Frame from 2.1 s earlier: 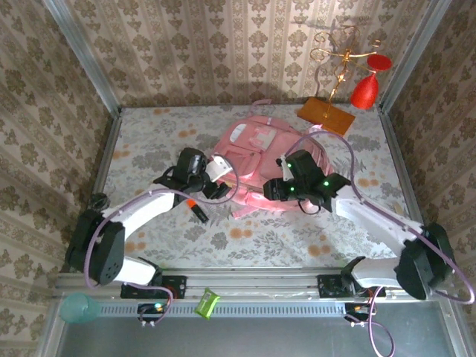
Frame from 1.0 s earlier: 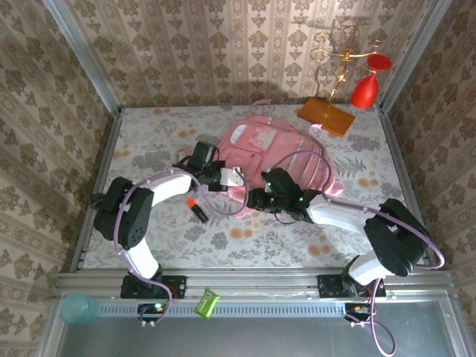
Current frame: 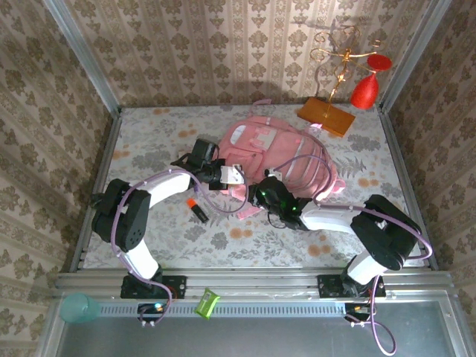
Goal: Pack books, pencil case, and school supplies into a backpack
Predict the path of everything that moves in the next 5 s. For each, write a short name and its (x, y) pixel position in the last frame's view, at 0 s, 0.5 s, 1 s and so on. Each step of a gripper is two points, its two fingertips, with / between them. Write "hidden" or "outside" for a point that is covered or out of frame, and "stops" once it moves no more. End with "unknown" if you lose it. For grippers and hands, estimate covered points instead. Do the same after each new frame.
pink backpack: (275, 161) (276, 161) (276, 161) (271, 159) (267, 157) (264, 155) (265, 155) stops
left gripper: (234, 184)/(234, 179) (235, 184)/(235, 179) (236, 184)/(236, 178) (231, 181)/(231, 176) (226, 177)/(226, 173) stops
right gripper: (248, 196)/(249, 191) (248, 196)/(250, 191) (249, 196)/(251, 191) (261, 198)/(262, 192) (273, 200)/(273, 193) (278, 198)/(278, 191) (256, 187)/(258, 182) (252, 187)/(254, 182) (262, 190)/(264, 186) (276, 194)/(278, 189) (289, 198)/(291, 192)

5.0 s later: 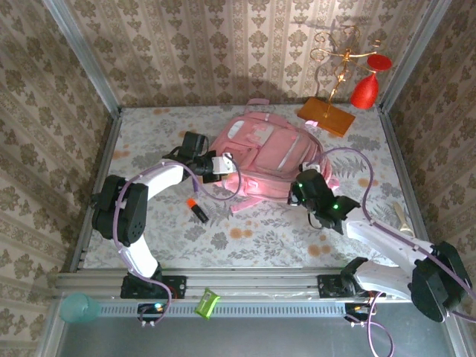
pink backpack: (268, 156) (265, 159) (262, 161) (261, 161) (260, 161) (260, 164) (261, 166) (260, 168) (258, 169) stops
left gripper: (225, 176)/(225, 172) (242, 189)/(243, 179) (259, 201)/(262, 185) (260, 199)/(262, 193) (254, 194)/(255, 190) (242, 194)/(242, 173) (251, 200)/(251, 175) (252, 198)/(253, 185) (243, 195)/(243, 186) (248, 203)/(248, 178) (255, 199)/(255, 185)
right gripper: (289, 198)/(291, 192) (280, 199)/(281, 194) (271, 201)/(271, 196) (270, 201)/(270, 196) (284, 198)/(284, 193) (279, 196)/(279, 191) (270, 197)/(270, 191) (274, 197)/(274, 192) (280, 198)/(280, 192) (268, 196)/(268, 191) (266, 197)/(266, 191)

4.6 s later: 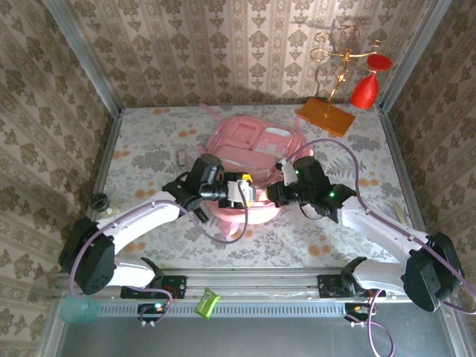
pink backpack: (254, 168) (254, 168) (251, 169) (250, 169) (250, 169) (250, 168) (255, 166) (262, 165) (264, 166) stops
left gripper: (248, 205)/(248, 176) (256, 198)/(257, 187) (245, 193)/(246, 187) (243, 195)/(244, 189) (245, 202)/(245, 186) (237, 197)/(236, 176) (228, 170)/(227, 165) (242, 152)/(241, 148) (244, 144)/(243, 139) (251, 171)/(251, 164) (264, 194)/(266, 187)
right gripper: (266, 196)/(266, 190) (267, 197)/(267, 192) (280, 186)/(280, 181) (284, 178)/(284, 173) (277, 182)/(276, 177) (265, 188)/(264, 183) (268, 175)/(267, 170) (269, 170)/(269, 165) (269, 172)/(269, 166) (269, 166)/(269, 161) (268, 166)/(268, 161)

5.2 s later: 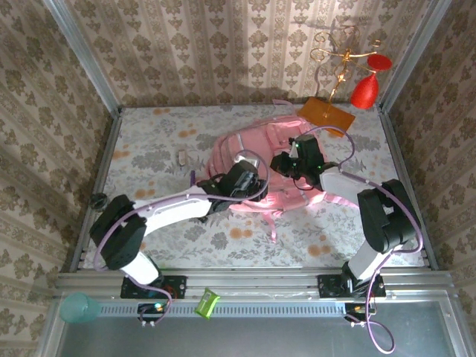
left gripper: (266, 197)/(267, 190) (264, 199)/(266, 193) (261, 195)/(262, 190) (257, 191)/(259, 187) (254, 189)/(256, 185) (252, 188)/(254, 184) (247, 189)/(249, 186) (236, 190)/(238, 185) (239, 194)/(241, 189) (245, 196)/(248, 192) (241, 191)/(244, 187)
right gripper: (270, 168)/(271, 163) (268, 169)/(269, 164) (269, 166)/(270, 161) (270, 163)/(271, 158) (271, 162)/(271, 157) (270, 162)/(270, 157) (271, 163)/(272, 158) (272, 160)/(272, 154) (281, 156)/(281, 151) (271, 174)/(272, 168) (277, 178)/(278, 173)

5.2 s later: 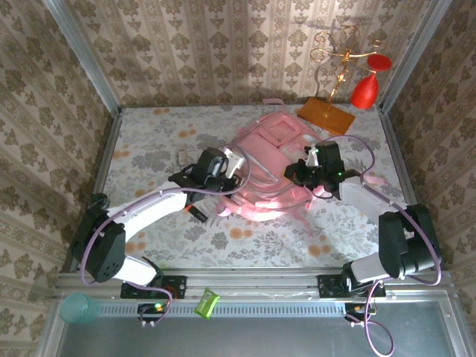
pink backpack: (275, 166) (281, 167) (281, 167) (282, 167) (282, 167) (285, 168) (283, 169) stops
left gripper: (237, 187)/(240, 183) (239, 193)/(242, 189) (252, 194)/(257, 186) (252, 195)/(256, 189) (254, 197)/(257, 191) (249, 194)/(252, 189) (244, 192)/(247, 187) (248, 198)/(251, 192) (250, 201)/(253, 195) (245, 196)/(249, 191) (238, 190)/(241, 184)
right gripper: (283, 177)/(285, 172) (296, 171)/(297, 166) (293, 174)/(294, 169) (292, 180)/(293, 174) (283, 185)/(285, 180) (296, 186)/(297, 181) (302, 178)/(303, 173) (300, 183)/(302, 178) (301, 191)/(302, 186) (307, 190)/(309, 184) (308, 185)/(309, 179)

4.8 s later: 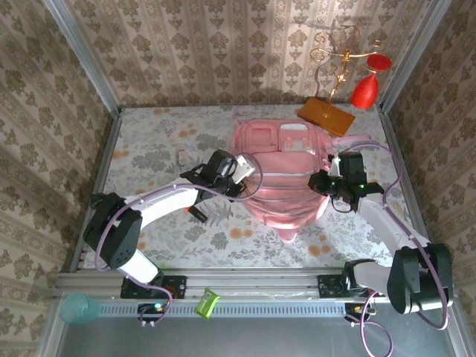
purple pen: hidden hidden (190, 181) (190, 181) hidden hidden hidden hidden hidden hidden (251, 160)
left gripper: (242, 191)/(245, 187) (232, 188)/(235, 181) (221, 184)/(225, 175) (204, 185)/(205, 176) (194, 189)/(195, 179) (189, 188)/(190, 182) (190, 187)/(191, 182) (198, 183)/(199, 178) (217, 177)/(216, 173) (236, 171)/(234, 167) (255, 165)/(251, 161)
right gripper: (309, 186)/(310, 181) (306, 183)/(308, 178) (304, 180)/(305, 175) (286, 186)/(286, 178) (269, 198)/(266, 190) (265, 196)/(261, 190) (263, 191)/(260, 187) (264, 184)/(261, 180) (262, 174)/(259, 170) (261, 164)/(258, 160) (259, 154)/(256, 150)

